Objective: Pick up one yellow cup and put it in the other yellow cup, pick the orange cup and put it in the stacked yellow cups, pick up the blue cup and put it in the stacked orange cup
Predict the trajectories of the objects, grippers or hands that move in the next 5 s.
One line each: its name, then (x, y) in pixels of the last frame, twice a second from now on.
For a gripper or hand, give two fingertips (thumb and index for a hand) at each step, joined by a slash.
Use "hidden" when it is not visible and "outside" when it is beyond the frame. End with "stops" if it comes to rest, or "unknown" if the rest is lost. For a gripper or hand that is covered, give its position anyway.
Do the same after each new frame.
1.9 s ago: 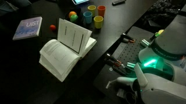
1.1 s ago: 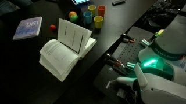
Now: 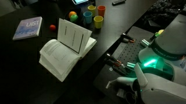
yellow cup: (92, 11) (92, 11) (92, 11) (92, 11) (92, 11) (92, 10) (92, 10) (92, 5) (92, 0) (95, 0) (96, 3)
human hand: outside outside (28, 1)/(25, 3) (32, 2)/(31, 4) (35, 2)/(37, 4) (38, 2)/(41, 4) outside outside outside outside outside
gripper: outside/(94, 6) (98, 5)/(90, 11) (93, 6)/(86, 11) (91, 4)/(83, 8) (93, 7)/(86, 12) (91, 11)/(87, 13) (89, 11)/(88, 12) (88, 6)/(87, 6) outside outside outside

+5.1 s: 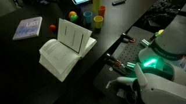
yellow cup: (96, 5) (100, 9) (101, 10) (100, 12) (99, 15) (98, 18) (98, 20) stops
small dark device: (44, 3) (44, 3) (44, 3) (44, 3) (43, 3) (39, 5) (37, 6) stops
gripper: (92, 3)/(92, 3) (96, 9)/(96, 10) (97, 11)/(97, 12) (96, 13)/(96, 13) (95, 14)/(94, 15) (96, 9)/(91, 14) (102, 4)/(95, 11) (103, 8)/(96, 14) (102, 8)/(95, 14) (99, 10)/(96, 13) (98, 11)/(98, 11)

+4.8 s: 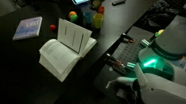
orange cup: (101, 12) (101, 9) (97, 4) (98, 3) (98, 8) (98, 11) (97, 13) (98, 16) stops
gripper: (98, 11)/(97, 12) (98, 9)/(97, 10) (93, 3)/(93, 3) (93, 2)/(92, 2) (93, 7)/(93, 8) (93, 10)/(92, 11) (94, 10)/(92, 12) (94, 7)/(86, 12) (91, 12)/(84, 18) (89, 12)/(84, 18) (90, 14)/(86, 20)

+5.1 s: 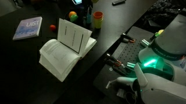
blue cup: (88, 17) (88, 18) (88, 18) (89, 11) (89, 4) hidden (95, 0) (99, 4) (100, 7) (99, 10) (98, 15)
gripper: (90, 15)/(86, 20) (89, 16)/(86, 21) (88, 18)/(87, 20) (88, 15)/(87, 15) (87, 5)/(87, 5) outside outside (95, 3)/(95, 4) (96, 7)/(96, 8) (94, 9)/(94, 9) (95, 8)/(93, 11)

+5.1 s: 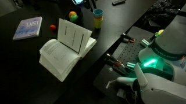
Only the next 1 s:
gripper: (95, 8)/(92, 11) (96, 5)/(88, 12) (93, 3)/(83, 11)

